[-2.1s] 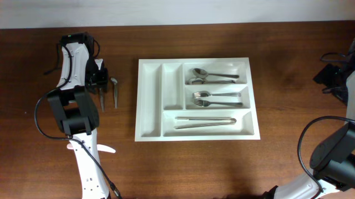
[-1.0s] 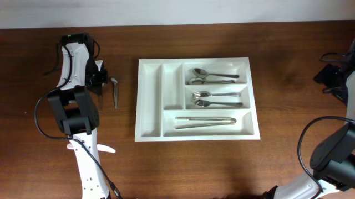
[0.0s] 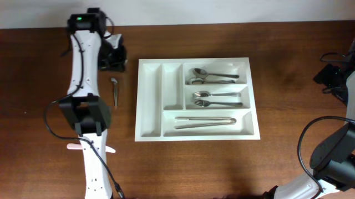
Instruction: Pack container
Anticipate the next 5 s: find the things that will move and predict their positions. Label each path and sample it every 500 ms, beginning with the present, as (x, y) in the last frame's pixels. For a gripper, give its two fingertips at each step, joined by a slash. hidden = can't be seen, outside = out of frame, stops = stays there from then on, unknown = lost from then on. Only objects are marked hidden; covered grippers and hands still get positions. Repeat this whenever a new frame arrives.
small metal teaspoon: (119, 74) (149, 75) (151, 88) (153, 100) (151, 103) stops
robot's left gripper: (126, 71)/(126, 71) (153, 72)/(153, 72) (152, 84)/(152, 84) (155, 96)/(156, 96) (147, 91)/(152, 90) (113, 75)/(128, 70) (103, 75)/(118, 72) (107, 90)/(120, 87) (109, 94)/(121, 91) (109, 91)/(121, 89) (108, 90)/(121, 89)

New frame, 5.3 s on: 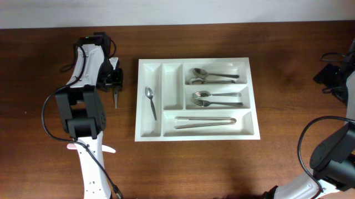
small metal teaspoon: (115, 92) (114, 93) (112, 92) (118, 90) (130, 81) (144, 84) (155, 95) stops
robot's left gripper: (108, 91)/(121, 91) (113, 92)/(116, 91) (115, 91)/(115, 91) (122, 88)/(122, 88) (134, 78)/(134, 78) (146, 76)/(149, 76) (139, 70)/(149, 70) (97, 69)/(124, 67) (65, 84)/(98, 75) (69, 166)/(80, 135) (73, 160)/(68, 131)

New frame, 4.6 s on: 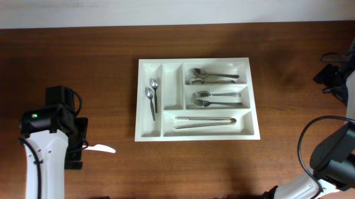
pale pink plastic knife: (92, 148) (92, 148) (92, 148) (92, 148) (92, 148) (92, 148) (92, 148) (93, 145) (97, 119) (102, 93) (140, 79)
robot's left gripper: (74, 167)/(80, 136) (72, 161)/(67, 134) (76, 157)/(76, 133) (76, 162)/(82, 138) (79, 160)/(85, 136) (81, 161)/(86, 136) (81, 159)/(85, 137) (85, 149)/(85, 147) (85, 148)/(86, 145) (89, 97)/(90, 95) (145, 62)/(147, 61)

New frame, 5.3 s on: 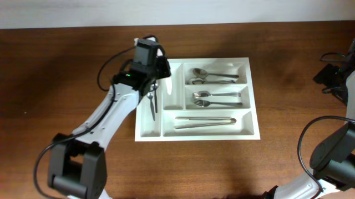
pale pink plastic knife: (168, 72) (169, 83) (170, 90) stops
robot's left gripper: (161, 64)/(164, 64) (165, 72)/(169, 71) (160, 72)/(174, 70) (126, 50)/(155, 51) (57, 87)/(96, 80) (54, 149)/(91, 134) (56, 161)/(93, 145) (74, 121)/(110, 119) (85, 121)/(119, 123) (92, 123)/(124, 128) (95, 126)/(126, 130)

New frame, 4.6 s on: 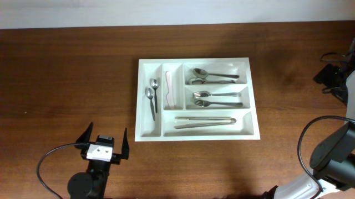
robot's right gripper: (323, 83)/(346, 101) (323, 83)/(346, 101) (323, 83)/(346, 101) (323, 83)/(346, 101) (323, 83)/(346, 101) (332, 62)/outside (312, 50)/(342, 68) (322, 92)/(352, 105) (284, 101)/(318, 104) (265, 109)/(301, 107) (256, 116)/(289, 114)

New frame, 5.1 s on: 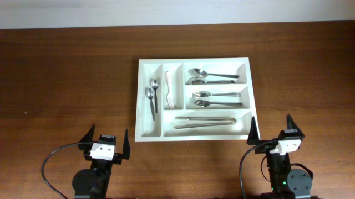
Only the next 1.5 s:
robot's right gripper: (254, 117)/(286, 115) (253, 120)/(282, 121) stops

